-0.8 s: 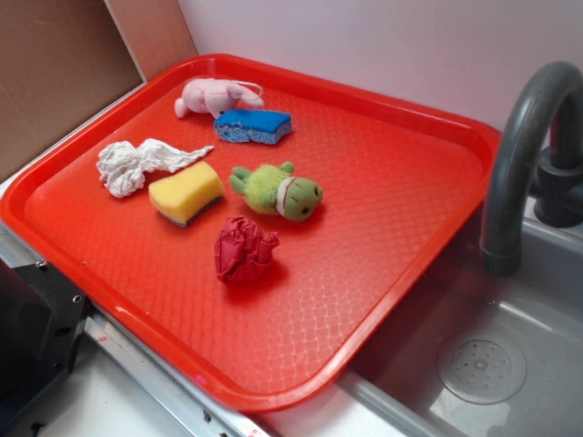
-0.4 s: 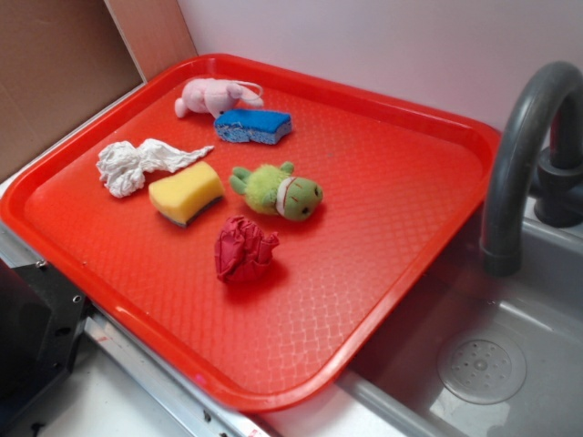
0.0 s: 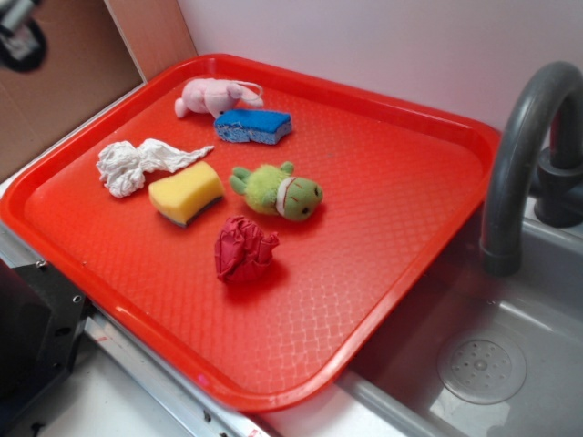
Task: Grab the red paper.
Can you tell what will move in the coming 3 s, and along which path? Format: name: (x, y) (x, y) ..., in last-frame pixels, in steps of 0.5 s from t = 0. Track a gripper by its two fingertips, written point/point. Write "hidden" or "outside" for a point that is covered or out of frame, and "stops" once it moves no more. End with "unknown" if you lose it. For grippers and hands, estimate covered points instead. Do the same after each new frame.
crumpled red paper: (244, 249) (244, 249) (242, 254) (238, 267) (233, 280) (187, 216) (141, 152)
black robot gripper: outside outside (152, 179)/(217, 194) (177, 227)/(244, 248) (202, 275)/(271, 301) (164, 215)/(226, 239) (126, 156)/(180, 176)

